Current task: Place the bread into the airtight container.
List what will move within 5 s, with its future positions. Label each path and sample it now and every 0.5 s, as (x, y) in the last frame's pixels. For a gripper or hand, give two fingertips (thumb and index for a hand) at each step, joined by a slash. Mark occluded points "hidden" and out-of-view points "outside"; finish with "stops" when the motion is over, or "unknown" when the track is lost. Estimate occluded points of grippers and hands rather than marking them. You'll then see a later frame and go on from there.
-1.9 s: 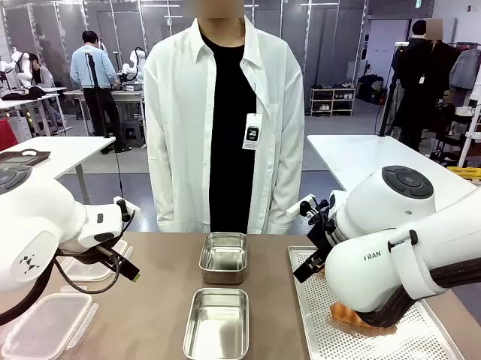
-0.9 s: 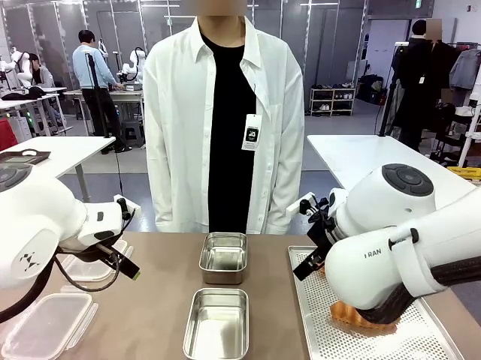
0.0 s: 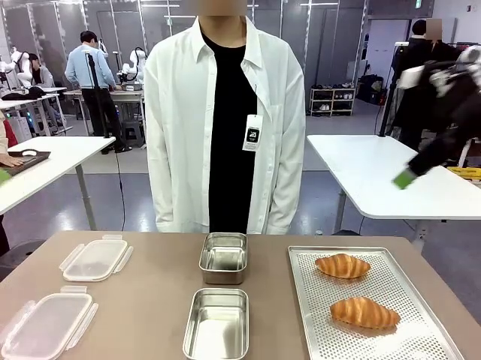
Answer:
robot's left gripper: (34, 195)/(24, 188) outside outside stops
robot's right gripper: (403, 175)/(381, 187) outside outside outside (400, 207)/(400, 240) (379, 267)/(383, 298) (380, 275)/(383, 305) (370, 281)/(373, 309) (366, 290)/(370, 318) (364, 296)/(367, 323) (362, 303)/(365, 323)

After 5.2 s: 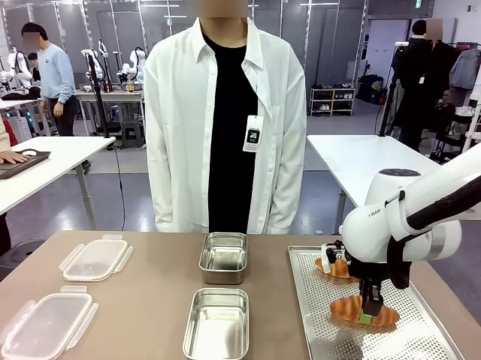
large croissant: (364, 311) (367, 294) (334, 268) (275, 281) (255, 287) (247, 290) (238, 293) (235, 306) (231, 318) (228, 331) (228, 331)
robot's right gripper: (363, 306)/(364, 320) (365, 296)/(367, 308) (349, 257)/(350, 269) (284, 270)/(283, 285) (247, 284)/(243, 299) (241, 275)/(229, 287) (246, 288)/(228, 293) (235, 307)/(217, 311) (241, 315)/(210, 319) (243, 310)/(203, 316) (244, 310)/(205, 316)

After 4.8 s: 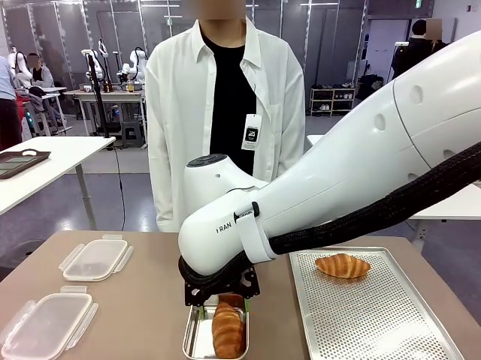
large clear plastic lid: (48, 326) (48, 326) (48, 326) (48, 326) (48, 326) (48, 326) (48, 326) (48, 326) (97, 312) (147, 297) (190, 312)
hand on the left: outside outside outside outside outside outside outside (132, 243)/(127, 254) (130, 247)/(121, 259) (129, 252)/(116, 264) (167, 291)/(151, 299)
hand on the right: outside outside outside outside outside outside outside (258, 229)/(252, 247) (250, 247)/(249, 267) (243, 264)/(246, 288) (240, 298)/(255, 318)
robot's right gripper: (244, 310)/(204, 316) (244, 310)/(205, 316) (244, 310)/(205, 316) (247, 295)/(207, 302) (276, 250)/(232, 259) (340, 212)/(305, 221) (404, 222)/(378, 234) (365, 248)/(346, 259) (468, 231)/(446, 228) outside outside

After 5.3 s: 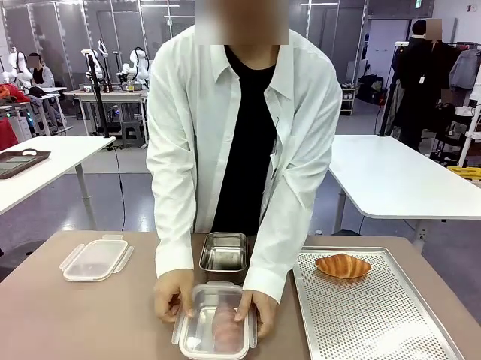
hand on the left: (190, 315)/(172, 320) (192, 319)/(178, 326) (192, 321)/(183, 327) (186, 285)/(181, 291) (179, 250)/(180, 256) (173, 214)/(178, 220) (181, 232)/(177, 240) (213, 232)/(207, 241) (232, 231)/(227, 240) (224, 231)/(219, 239) (191, 232)/(186, 240)
hand on the right: (238, 319)/(260, 335) (240, 320)/(257, 340) (243, 321)/(253, 344) (271, 277)/(280, 295) (299, 234)/(306, 245) (328, 190)/(332, 196) outside (294, 234)/(300, 241) outside outside outside
robot's right gripper: outside outside outside outside outside outside (419, 207)/(418, 232) (366, 227)/(373, 253) (363, 229)/(371, 255) (351, 234)/(356, 257) (340, 239)/(344, 260)

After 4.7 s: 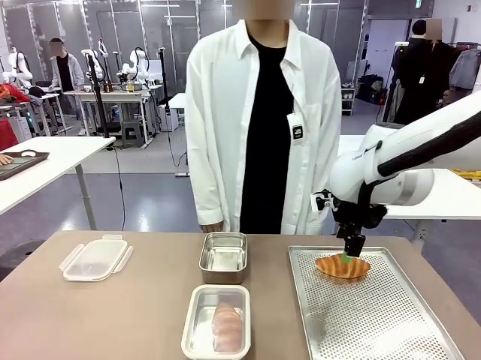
small croissant: (343, 265) (343, 265) (343, 265) (343, 265) (343, 251) (336, 239) (297, 238) (259, 237) (228, 236) stops
hand on the left: (221, 231)/(216, 239) (171, 233)/(167, 240) (159, 236)/(153, 244) (174, 235)/(170, 242) (181, 235)/(176, 243) stops
robot's right gripper: (342, 238)/(346, 261) (342, 239)/(345, 260) (343, 251)/(345, 271) (343, 260)/(346, 277) (344, 265)/(345, 273) (345, 237)/(346, 244) (313, 219)/(312, 226) (243, 230)/(239, 237) (231, 236)/(227, 245) (232, 236)/(227, 244) (228, 235)/(216, 237)

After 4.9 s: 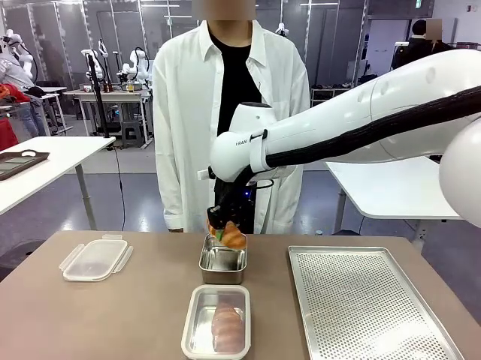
small croissant: (227, 233) (222, 245) (222, 250) (223, 255) stops
hand on the left: (183, 236)/(179, 243) (185, 236)/(180, 243) (187, 236)/(182, 243) (189, 236)/(184, 244) (189, 236)/(184, 244) (189, 236)/(184, 244) (187, 236)/(182, 244) (173, 237)/(166, 244) (155, 238)/(146, 244) (137, 238)/(126, 244) (116, 252)/(112, 248)
hand on the right: outside outside outside outside outside outside outside outside outside (253, 224)/(252, 232) (241, 219)/(240, 228)
robot's right gripper: (231, 235)/(220, 238) (225, 243)/(212, 243) (239, 248)/(211, 247) (240, 244)/(212, 243) (239, 245)/(212, 244) (239, 245)/(212, 244) (239, 245)/(212, 244) (264, 214)/(238, 216) (339, 197)/(312, 199) (416, 198)/(388, 201) (459, 179)/(423, 184)

